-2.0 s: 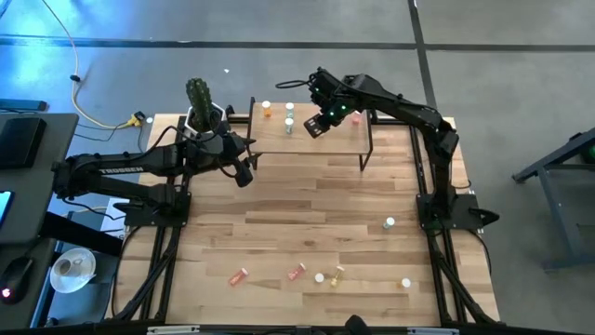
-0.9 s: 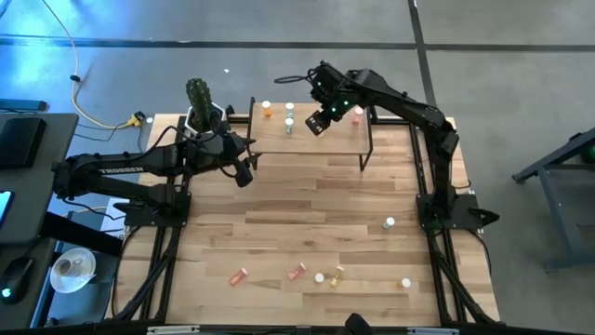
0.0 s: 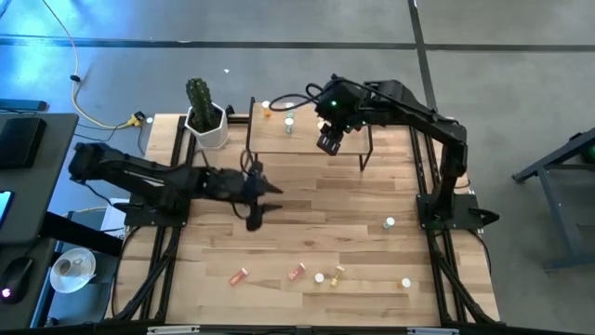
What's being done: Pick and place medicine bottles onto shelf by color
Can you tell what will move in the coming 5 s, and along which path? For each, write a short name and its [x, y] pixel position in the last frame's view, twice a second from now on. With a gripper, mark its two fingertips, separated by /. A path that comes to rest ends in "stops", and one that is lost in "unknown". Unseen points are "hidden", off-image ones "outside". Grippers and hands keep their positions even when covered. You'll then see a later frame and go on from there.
orange medicine bottle with white cap: [319, 278] [319, 278] [319, 278] [319, 278] [319, 278] [319, 278] [319, 277] [318, 271] [305, 225] [288, 175] [274, 137]
robot's left gripper: [283, 194]/[283, 207] [303, 230]/[301, 244] [317, 258]/[314, 271] [320, 266]/[317, 279] [320, 270]/[316, 283] [323, 271]/[319, 284] [322, 272]/[320, 282] [322, 267]/[320, 275] [315, 229]/[313, 237] [293, 167]/[294, 175] [275, 131]/[278, 138]
robot's right gripper: [322, 130]/[328, 121] [322, 133]/[328, 124] [321, 133]/[327, 124] [322, 133]/[328, 124] [322, 133]/[328, 124] [322, 133]/[328, 124] [322, 133]/[328, 124] [322, 133]/[328, 124] [318, 126]/[324, 117] [323, 113]/[328, 104] [324, 112]/[330, 101]

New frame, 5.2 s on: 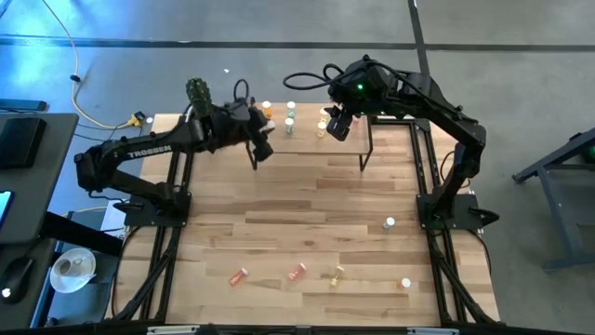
robot's left gripper: [270, 123]/[274, 130] [264, 117]/[268, 124] [265, 118]/[268, 124] [265, 118]/[268, 124] [265, 117]/[269, 124] [264, 112]/[270, 120] [254, 130]/[259, 139] [250, 188]/[252, 197] [245, 211]/[246, 222] [242, 220]/[244, 230] [242, 220]/[243, 231]
robot's right gripper: [325, 110]/[331, 99] [328, 96]/[334, 85] [333, 86]/[340, 76] [336, 82]/[343, 72] [336, 82]/[343, 72] [336, 82]/[343, 72] [336, 82]/[344, 72] [333, 112]/[339, 103] [335, 169]/[340, 158] [364, 197]/[369, 188] [385, 206]/[394, 202]

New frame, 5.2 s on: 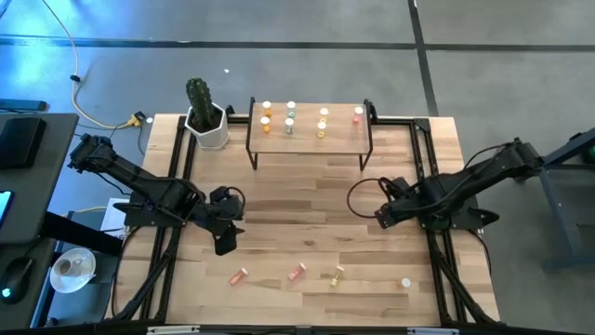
robot's left gripper: [242, 220]/[243, 231] [242, 219]/[244, 230] [243, 219]/[244, 230] [243, 219]/[244, 230] [243, 219]/[244, 230] [243, 217]/[245, 228] [247, 197]/[250, 208] [247, 173]/[251, 184] [242, 155]/[246, 165] [240, 151]/[245, 160] [252, 149]/[256, 159]
robot's right gripper: [389, 213]/[397, 209] [387, 220]/[396, 217] [387, 222]/[395, 218] [384, 224]/[393, 220] [386, 224]/[393, 221] [384, 226]/[389, 224] [352, 215]/[356, 212] [341, 165]/[344, 162] [331, 118]/[335, 115] [312, 126]/[315, 121] [306, 135]/[308, 129]

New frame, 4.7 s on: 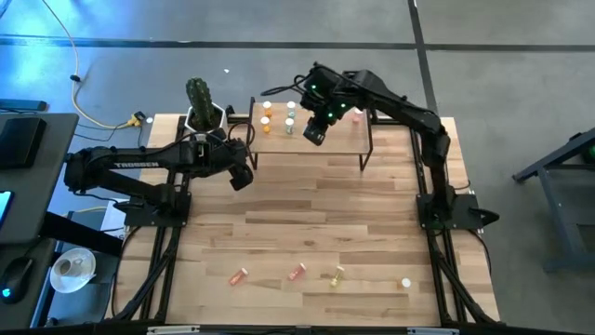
green medicine bottle with white cap: hidden hidden [301, 145] [300, 144] [298, 144] [297, 144] [297, 144] [297, 143] [299, 141] [300, 136] [300, 128]
robot's left gripper: [240, 150]/[245, 160] [267, 150]/[270, 161] [289, 151]/[291, 161] [293, 142]/[296, 152] [295, 142]/[298, 152] [295, 142]/[297, 151] [295, 144]/[297, 149] [295, 144]/[297, 149] [296, 143]/[297, 148] [300, 132]/[302, 138] [303, 128]/[304, 134]
robot's right gripper: [309, 131]/[312, 126] [305, 138]/[306, 133] [304, 146]/[304, 141] [302, 147]/[303, 141] [299, 146]/[300, 141] [300, 146]/[300, 141] [300, 144]/[301, 138] [302, 143]/[302, 138] [305, 139]/[306, 128] [318, 137]/[315, 123] [311, 132]/[306, 119]

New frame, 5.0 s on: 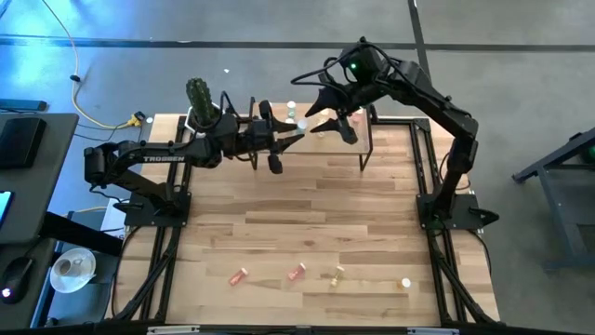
green medicine bottle with white cap: [300, 128] [295, 120] [294, 120] [294, 119] [295, 118] [299, 122] [299, 141] [289, 162] [281, 178] stops
robot's left gripper: [303, 128]/[304, 134] [300, 120]/[301, 127] [299, 119]/[300, 126] [299, 119]/[301, 126] [300, 120]/[303, 130] [298, 126]/[302, 142] [276, 131]/[279, 147] [270, 152]/[270, 167] [272, 170]/[270, 185] [280, 172]/[278, 188] [280, 172]/[279, 185]
robot's right gripper: [311, 132]/[306, 119] [301, 131]/[296, 116] [292, 131]/[288, 120] [291, 127]/[289, 119] [291, 125]/[290, 118] [299, 128]/[299, 121] [299, 149]/[300, 143] [284, 176]/[284, 170] [277, 187]/[277, 180] stops

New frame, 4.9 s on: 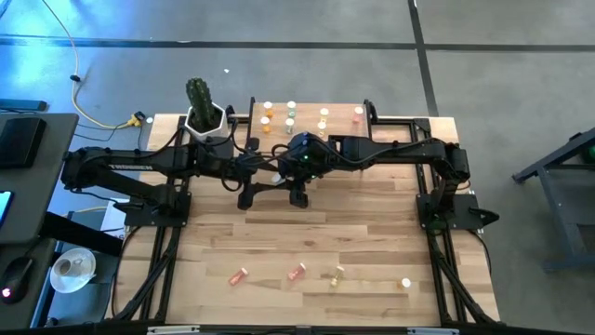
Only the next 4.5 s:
green medicine bottle with white cap: [278, 180] [278, 179] [278, 179] [279, 168] [276, 142] [284, 129] [286, 133] [288, 136] stops
robot's left gripper: [280, 171]/[279, 186] [280, 174]/[279, 183] [280, 174]/[279, 183] [279, 164]/[279, 173] [274, 137]/[276, 145] [282, 125]/[284, 133] [289, 130]/[291, 137] stops
robot's right gripper: [275, 188]/[275, 182] [275, 188]/[275, 182] [276, 189]/[276, 182] [284, 176]/[285, 165] [301, 141]/[303, 129] [315, 121]/[319, 110] stops

